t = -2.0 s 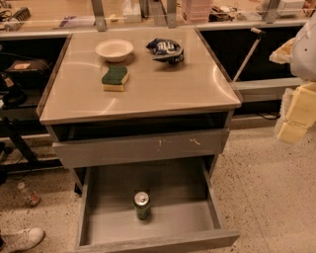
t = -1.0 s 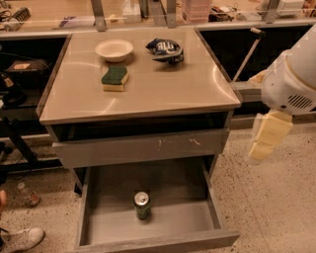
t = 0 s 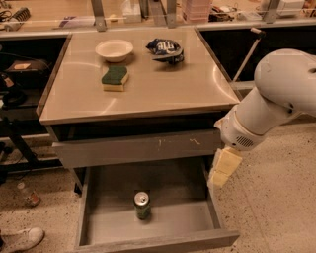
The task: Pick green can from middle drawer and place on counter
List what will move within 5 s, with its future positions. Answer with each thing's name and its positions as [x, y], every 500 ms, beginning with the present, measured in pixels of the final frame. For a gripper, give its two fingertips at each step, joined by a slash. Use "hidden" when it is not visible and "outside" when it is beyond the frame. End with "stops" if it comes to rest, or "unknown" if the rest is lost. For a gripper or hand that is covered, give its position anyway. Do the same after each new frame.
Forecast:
robot gripper: [212, 187]/[215, 125] [202, 203]/[207, 145] [192, 218]/[200, 165] [184, 230]/[193, 181] [178, 230]/[187, 184] [172, 227]/[181, 184] [170, 224]/[178, 184] [158, 226]/[169, 186] [149, 225]/[162, 186] [143, 223]/[155, 184] [138, 223]/[150, 186]

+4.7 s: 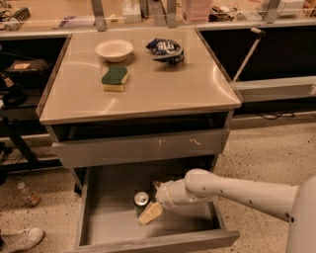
green soda can: [142, 206] [142, 206] [142, 206] [143, 204] [143, 203] [146, 197] [153, 183] [160, 170] [166, 159] [172, 148] [180, 131]
robot gripper: [140, 223]/[153, 183] [136, 222]/[149, 187] [132, 222]/[145, 190] [133, 216]/[143, 192] [133, 211]/[141, 193] [135, 202]/[141, 189] [142, 187]/[147, 174] [147, 173]/[153, 160] [152, 161]/[158, 149] [157, 150]/[163, 137] [164, 132]/[170, 120]

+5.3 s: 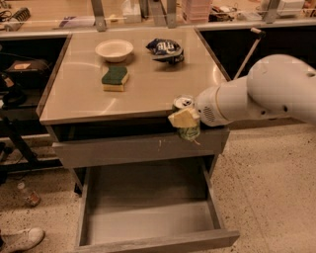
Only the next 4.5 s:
green soda can: [186, 118] [190, 104] [189, 99] [185, 78] [181, 67] [174, 69] [163, 71] stops
robot gripper: [169, 119]/[175, 106] [173, 106]/[178, 93] [172, 100]/[178, 87] [168, 78]/[174, 66] [165, 65]/[171, 55] [160, 66]/[166, 56] [151, 67]/[157, 57] [151, 67]/[157, 57] [151, 68]/[157, 58] [146, 71]/[156, 54]

